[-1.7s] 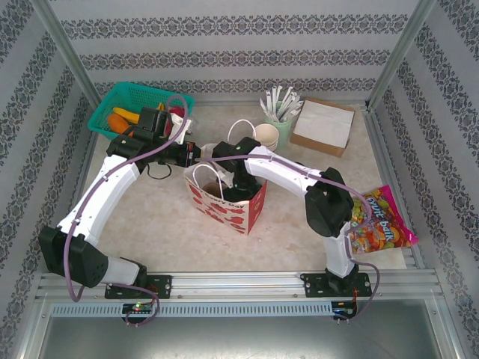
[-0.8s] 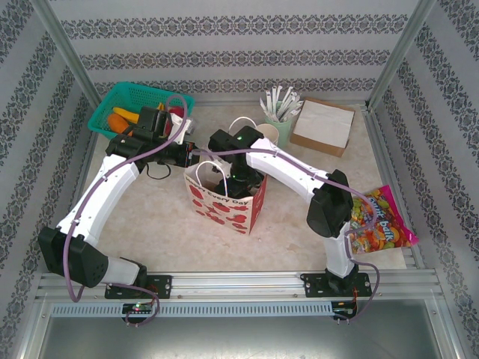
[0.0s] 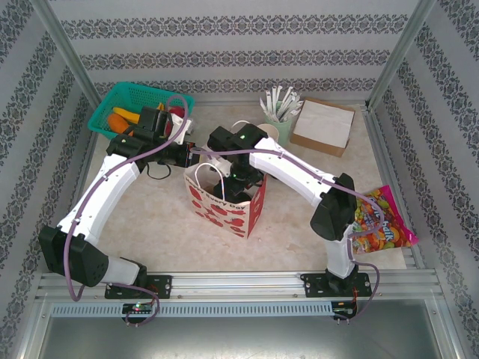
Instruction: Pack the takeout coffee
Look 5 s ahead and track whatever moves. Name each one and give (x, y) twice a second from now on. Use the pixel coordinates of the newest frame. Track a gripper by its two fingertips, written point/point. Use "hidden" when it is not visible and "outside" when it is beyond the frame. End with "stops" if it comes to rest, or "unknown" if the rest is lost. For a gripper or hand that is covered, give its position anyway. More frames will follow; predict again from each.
red-printed paper bag: (225, 191) (225, 192) (225, 192) (224, 192) (221, 189) (218, 183) (214, 177) (212, 168) (221, 169) (228, 168) (235, 169)
coffee cup with black lid: (238, 203) (238, 203) (238, 203) (237, 202) (237, 199) (235, 192) (233, 185) hidden hidden hidden hidden
robot's left gripper: (201, 157)/(201, 157) (201, 157)/(201, 157) (200, 156)/(200, 156) (198, 154)/(199, 154) (194, 156)/(194, 156) (191, 155)/(192, 155) (187, 153)/(189, 153) (180, 150)/(182, 150) (191, 151)/(193, 150) (197, 151)/(200, 149) (203, 156)/(210, 152)
robot's right gripper: (227, 205)/(248, 188) (226, 200)/(247, 182) (231, 183)/(255, 164) (252, 173)/(282, 168) (250, 177)/(273, 182) (251, 176)/(256, 176) (244, 159)/(245, 159) (243, 144)/(244, 144) (245, 145)/(252, 145) (269, 117)/(292, 117) (284, 111)/(299, 116)

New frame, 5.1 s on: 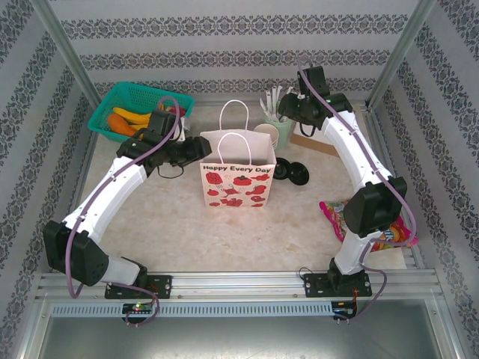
robot's left gripper: (199, 156)/(210, 151) (187, 154)/(210, 145) (185, 154)/(208, 147) (183, 154)/(207, 147) (182, 154)/(206, 147) (178, 152)/(202, 145) stops
robot's right gripper: (285, 108)/(298, 113) (285, 114)/(296, 121) (282, 114)/(290, 121) (282, 117)/(288, 122) (283, 119)/(284, 121) (285, 115)/(286, 116) (285, 108)/(285, 108) (280, 111)/(292, 116) (281, 112)/(292, 116) (282, 112)/(286, 113) (295, 101)/(296, 101)

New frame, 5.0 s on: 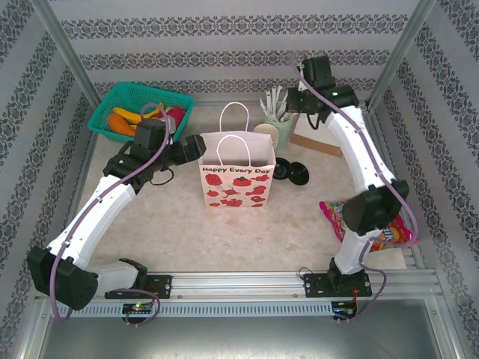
white wrapped straw: (287, 109) (288, 109) (261, 130) (232, 146) (233, 151) (243, 159) (249, 164) stops
robot's left gripper: (177, 152)/(202, 145) (155, 155)/(182, 143) (168, 160)/(193, 148) (170, 161)/(195, 150) (170, 161)/(195, 150) (169, 161)/(194, 150) (166, 161)/(191, 149) (173, 153)/(196, 144) stops
robot's right gripper: (295, 101)/(295, 101) (303, 103)/(304, 103) (286, 131)/(286, 130) (242, 132)/(243, 132) (234, 145)/(237, 142) (244, 143)/(256, 133) (305, 121)/(334, 123) (324, 122)/(346, 132) (318, 125)/(339, 133) (314, 132)/(333, 137) (320, 137)/(327, 139)

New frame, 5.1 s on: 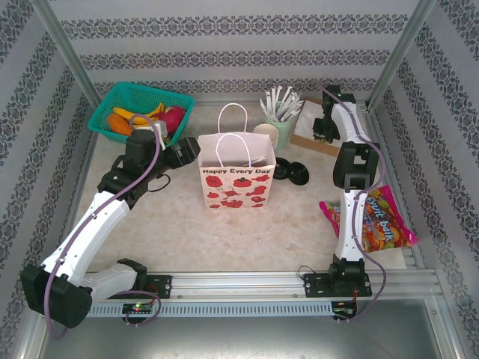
white paper napkin: (324, 125) (319, 144) (319, 144) (320, 144) (319, 146) (317, 148) (316, 151) (316, 152) (316, 150) (316, 149) (318, 147)
cardboard napkin box: (323, 129) (319, 147) stops
robot's right gripper: (321, 141)/(325, 142) (319, 158)/(321, 158) (321, 151)/(322, 151) (322, 146)/(323, 147) (320, 153)/(321, 153) (313, 157)/(324, 159) (306, 172)/(328, 160) (312, 177)/(324, 157) (315, 170)/(322, 153) (318, 162)/(319, 161) (323, 153)/(323, 152)

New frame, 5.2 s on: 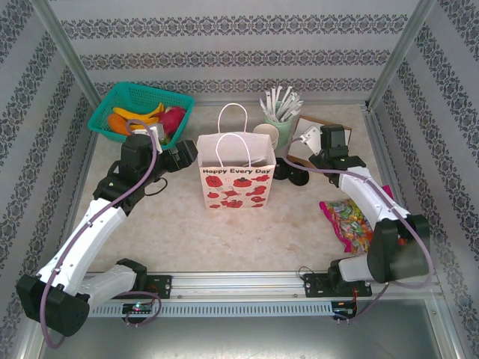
white paper napkin: (318, 146) (314, 139) (302, 137) (274, 135) (256, 133) (257, 132) (264, 129) (267, 126) (268, 125) (265, 129) (263, 131)
robot's left gripper: (170, 153)/(193, 146) (169, 153)/(193, 146) (172, 131)/(198, 135) (210, 116)/(225, 141) (242, 109)/(250, 141) (256, 102)/(263, 135) (260, 130)/(259, 135) (257, 131)/(257, 132) (257, 130)/(257, 131) (256, 139)/(256, 140) (255, 139)/(255, 141)
robot's right gripper: (325, 149)/(325, 149) (338, 130)/(338, 130) (331, 128)/(332, 128) (292, 110)/(292, 110) (262, 110)/(263, 110) (252, 115)/(252, 115) (263, 117)/(264, 117) (286, 151)/(301, 127) (270, 151)/(286, 122) (268, 136)/(280, 109) (270, 127)/(270, 126)

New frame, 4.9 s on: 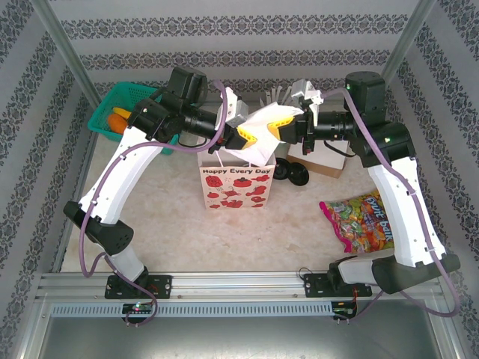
white paper napkin: (263, 132) (266, 126) (275, 125) (264, 128) (267, 125) (261, 129) (245, 131) (236, 138) (234, 149) (235, 156) (235, 157)
robot's left gripper: (255, 140)/(255, 141) (230, 134)/(238, 158) (227, 135)/(235, 147) (229, 144)/(232, 150) (230, 145)/(233, 154) (230, 148)/(233, 161) stops
robot's right gripper: (269, 128)/(270, 126) (277, 122)/(277, 121) (289, 119)/(290, 118) (274, 123)/(275, 123) (282, 116)/(283, 115) (270, 123)/(271, 122) (241, 127)/(241, 127) (226, 137)/(227, 136) (223, 147)/(224, 146) (220, 155)/(224, 151) (221, 154)/(225, 151)

